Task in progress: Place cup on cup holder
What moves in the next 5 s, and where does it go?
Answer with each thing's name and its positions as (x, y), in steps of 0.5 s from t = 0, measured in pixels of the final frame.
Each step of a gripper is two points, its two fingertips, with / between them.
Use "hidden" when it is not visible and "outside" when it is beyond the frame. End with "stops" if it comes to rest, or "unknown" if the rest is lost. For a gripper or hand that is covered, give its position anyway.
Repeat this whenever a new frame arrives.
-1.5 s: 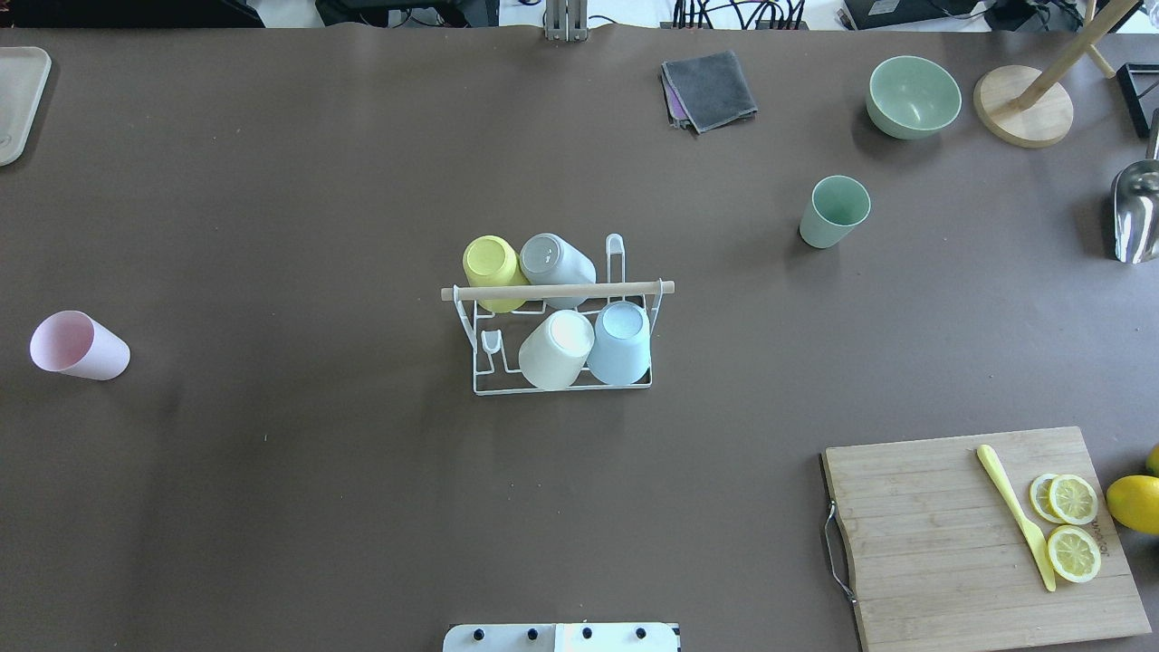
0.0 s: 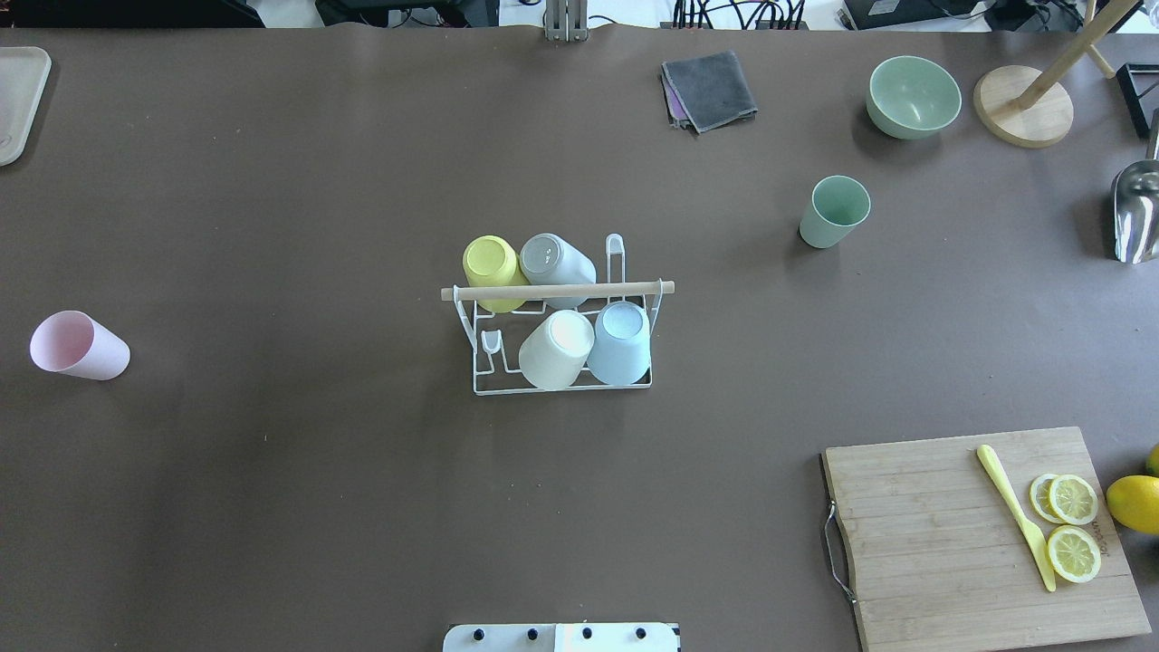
robot's left gripper: outside outside outside outside outside outside outside outside outside outside/(15, 252) outside
robot's right gripper: outside outside outside outside outside outside outside outside outside (1145, 172)/outside (1111, 139)/outside

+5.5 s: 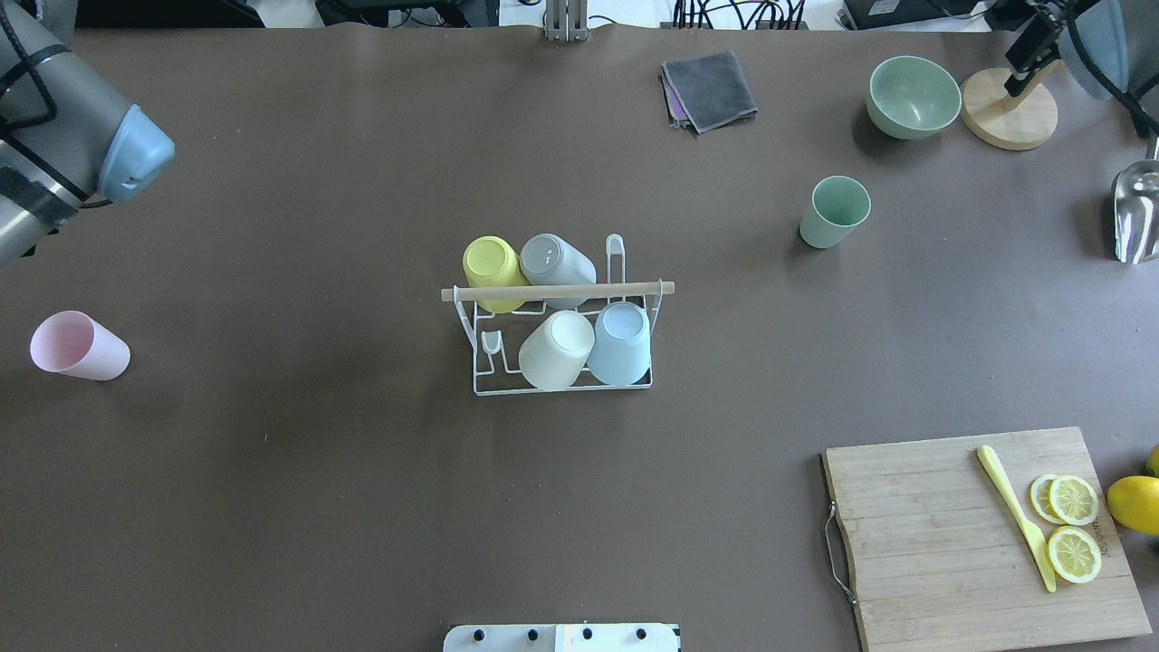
pink cup: (80, 346) (80, 346) (80, 346) (80, 346) (80, 346) (80, 346) (80, 346) (80, 346) (80, 346) (89, 341) (125, 321)
mint green bowl: (913, 98) (897, 93) (886, 85) (882, 81) (882, 81) (882, 81) hidden hidden hidden (882, 81) (882, 81)
wooden mug tree: (1040, 76) (1009, 87) (1001, 94) stops
robot's left gripper: outside/(18, 253) (3, 227)/(39, 270) (33, 251)/(72, 285) (69, 270)/(108, 299) (79, 289)/(115, 320) (81, 302)/(115, 335) (73, 320)/(109, 352) (63, 331)/(99, 362) (61, 335)/(94, 365) (63, 334)/(93, 362) (96, 308)/(129, 335)
robot's right gripper: (1010, 94)/(1074, 79) (922, 91)/(982, 80) (947, 105)/(1010, 94) (955, 125)/(1021, 115) (915, 133)/(984, 128) (848, 129)/(920, 124) (802, 124)/(870, 114) (792, 158)/(854, 148) (779, 164)/(839, 150) (780, 174)/(835, 154) (787, 194)/(834, 168)

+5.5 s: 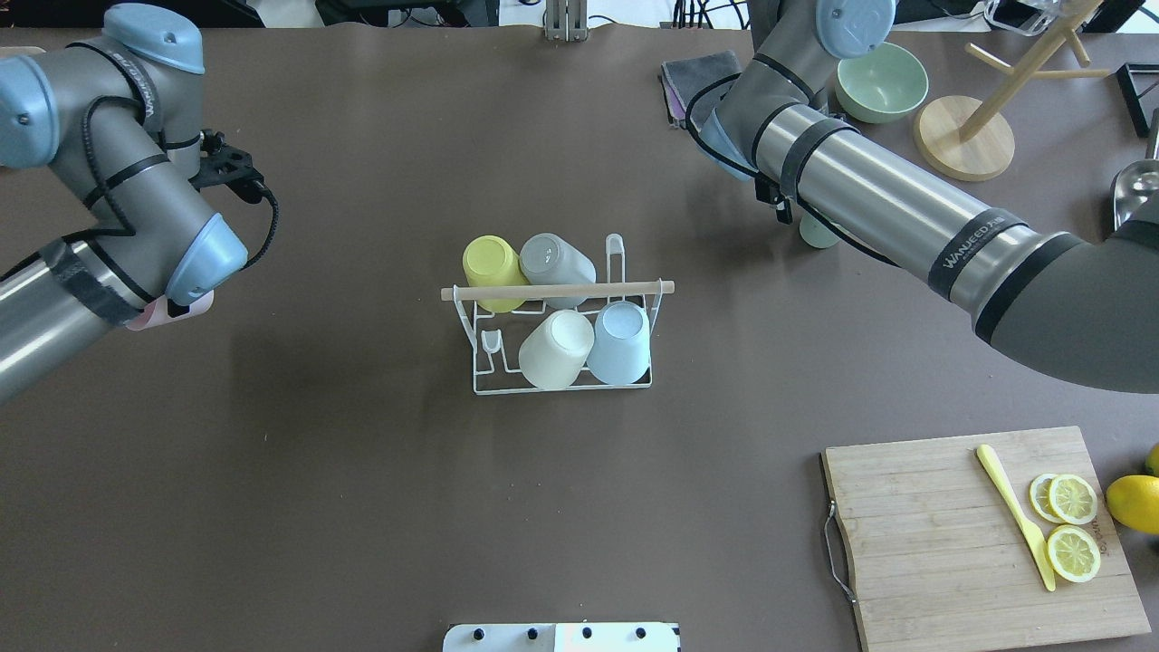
pink cup: (159, 301) (174, 301) (234, 281) (283, 284) (293, 298) (329, 313) (382, 303) (412, 298) (436, 300) (458, 304) (480, 307)
mint green cup: (835, 212) (835, 212) hidden hidden hidden (818, 115) (778, 38) (752, 38) (727, 43) (703, 48) (679, 53)
robot's left gripper: (147, 281)/(176, 313) (158, 282)/(184, 320) (218, 263)/(242, 305) (278, 266)/(302, 315) (289, 278)/(322, 332) (317, 293)/(359, 342) (364, 284)/(412, 326) (393, 281)/(444, 321) (431, 279)/(483, 316) (452, 282)/(503, 318) (462, 293)/(512, 327)
robot's right gripper: (787, 224)/(830, 194) (802, 230)/(840, 196) (809, 243)/(845, 208) (818, 242)/(843, 217) (819, 212)/(844, 188) (790, 143)/(817, 121) (745, 65)/(777, 40) (717, 56)/(757, 30) (703, 58)/(743, 37) outside (639, 12)/(674, 5)

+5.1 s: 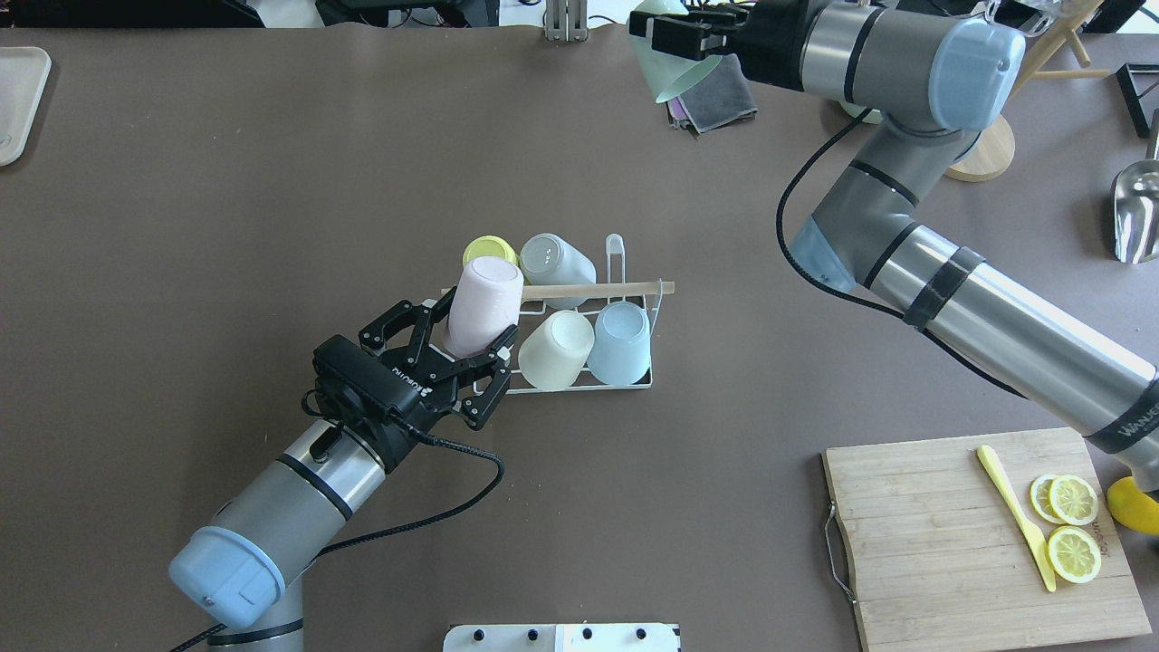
pink cup: (484, 308) (485, 310) (486, 312) (489, 327) (491, 345) stops
mint green cup: (675, 54) (639, 114) (602, 173) (599, 181) (608, 171) (601, 191) (599, 203) (600, 211) (602, 220) (609, 236) (620, 258)
robot's left gripper: (463, 293)/(513, 328) (465, 296)/(514, 330) (468, 298)/(517, 331) (455, 298)/(520, 341) (442, 272)/(509, 317) (294, 210)/(351, 267) (77, 193)/(138, 233) outside outside outside outside
robot's right gripper: (631, 27)/(664, 19) (575, 91)/(605, 79) (553, 159)/(575, 137) (571, 173)/(591, 139) (578, 161)/(601, 122) (568, 192)/(592, 153) (569, 200)/(592, 162) (570, 209)/(592, 171) (573, 219)/(594, 180) (580, 227)/(601, 187) (596, 233)/(624, 177)

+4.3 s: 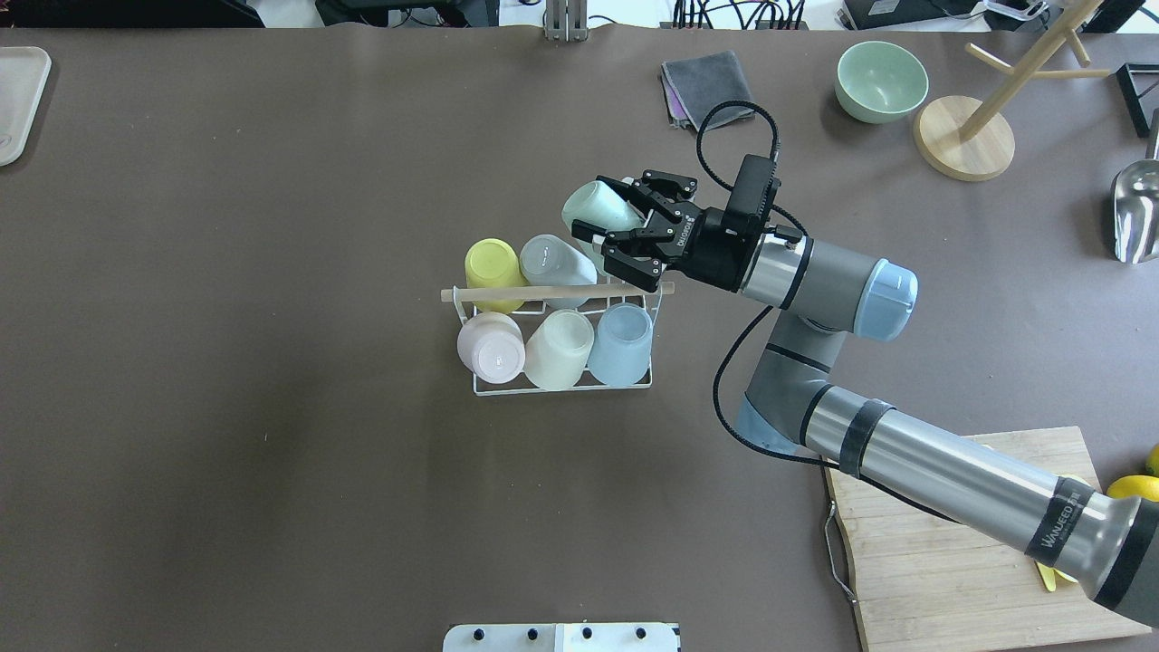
mint green cup: (603, 225) (615, 248) (624, 261) stops
robot's right gripper: (574, 223)/(595, 184) (588, 230)/(609, 187) (604, 214)/(633, 159) (635, 87)/(676, 43) (663, 47)/(718, 19) (745, 113)/(812, 89) (878, 192)/(954, 178) (1047, 252)/(1130, 248) outside outside outside

